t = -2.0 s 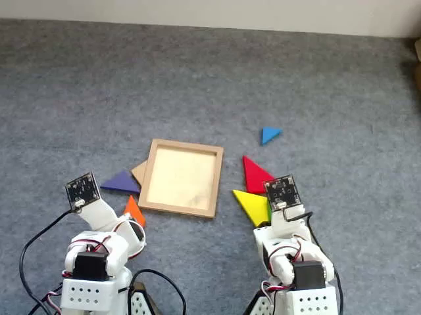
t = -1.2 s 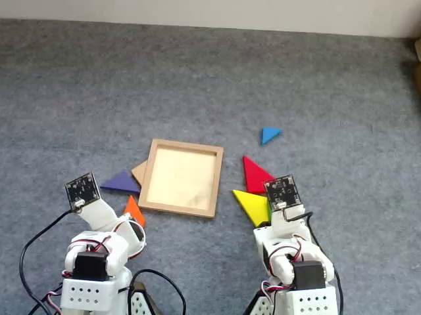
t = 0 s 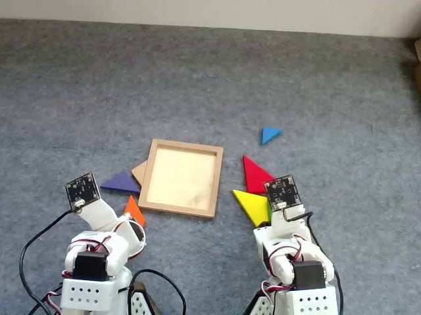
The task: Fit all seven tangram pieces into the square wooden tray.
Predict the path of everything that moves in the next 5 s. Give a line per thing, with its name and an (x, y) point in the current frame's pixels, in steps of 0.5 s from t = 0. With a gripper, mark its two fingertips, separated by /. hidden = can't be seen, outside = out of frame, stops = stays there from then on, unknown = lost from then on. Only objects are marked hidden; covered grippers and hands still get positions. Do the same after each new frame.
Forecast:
right gripper: (262, 225)/(269, 223) (266, 220)/(272, 219) (283, 193)/(291, 192) (274, 192)/(283, 190) (254, 207)/(266, 201) (252, 215)/(274, 207) (249, 214)/(275, 203) (249, 214)/(275, 201) (248, 216)/(273, 202) (249, 222)/(272, 209) (250, 218)/(272, 206)

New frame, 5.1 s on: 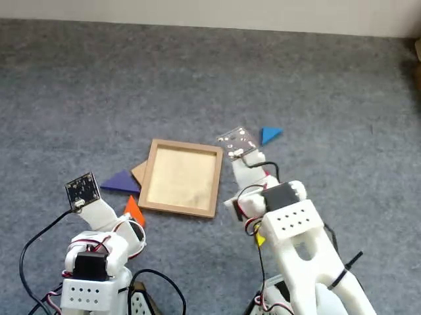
right gripper: (250, 217)/(272, 205) (248, 215)/(274, 207) (249, 220)/(279, 216) (250, 219)/(286, 216) (249, 222)/(288, 215) (248, 223)/(288, 216) (249, 224)/(282, 217) (250, 222)/(277, 218) stops

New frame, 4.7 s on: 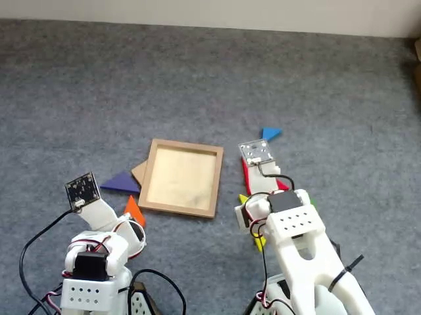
large yellow triangle: (259, 220) (259, 220) (259, 221) (259, 222) (257, 214) (229, 195) (195, 172) (187, 168) (186, 171) (186, 173) (195, 174)
square wooden tray: (182, 178) (182, 178) (182, 178) (182, 178) (182, 178) (182, 178) (182, 178) (182, 178) (182, 178) (182, 178) (193, 181)
right gripper: (250, 221)/(279, 213) (249, 225)/(278, 216) (249, 226)/(276, 216) (250, 226)/(275, 216) (247, 219)/(272, 209) (220, 198)/(245, 190) (186, 174)/(212, 169) (178, 169)/(206, 165) (186, 170)/(216, 165) (203, 188)/(228, 180) (223, 189)/(239, 183)

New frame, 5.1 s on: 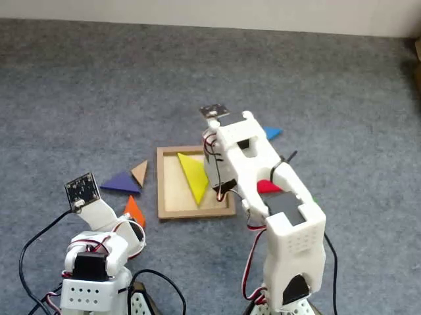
large yellow triangle: (197, 175) (200, 175) (181, 179) (175, 180) stops
right gripper: (227, 188)/(241, 182) (223, 175)/(234, 171) (197, 182)/(207, 177) (193, 185)/(203, 180) (235, 175)/(245, 169) (256, 185)/(268, 176) (251, 198)/(271, 182) (254, 195)/(277, 176) (257, 192)/(279, 172) (255, 191)/(275, 172) (251, 192)/(270, 173)

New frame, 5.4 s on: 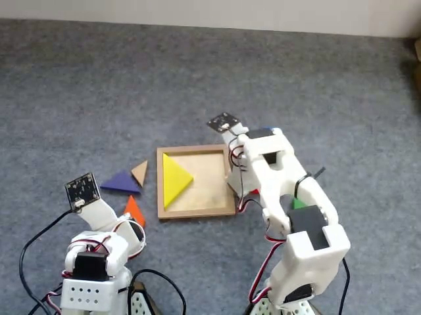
large red triangle: (257, 180) (258, 179) (259, 177) hidden hidden hidden (200, 161) (197, 161) (195, 161) stops
right gripper: (247, 192)/(266, 174) (248, 191)/(266, 174) (246, 186)/(262, 168) (226, 175)/(235, 154) (208, 177)/(211, 152) (206, 171)/(211, 146) (207, 165)/(214, 141) (217, 162)/(227, 141) (227, 159)/(240, 141) (241, 160)/(257, 147) (275, 182)/(294, 174)

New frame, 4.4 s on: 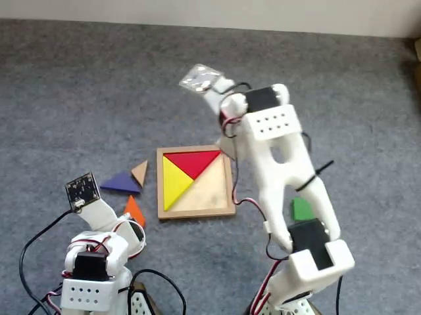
right gripper: (235, 156)/(250, 141) (268, 178)/(287, 169) (289, 193)/(311, 189) (291, 200)/(316, 201) (292, 206)/(319, 210) (292, 209)/(318, 211) (281, 209)/(305, 207) (264, 207)/(286, 200) (267, 209)/(290, 202) (287, 213)/(313, 213) (286, 213)/(314, 213)

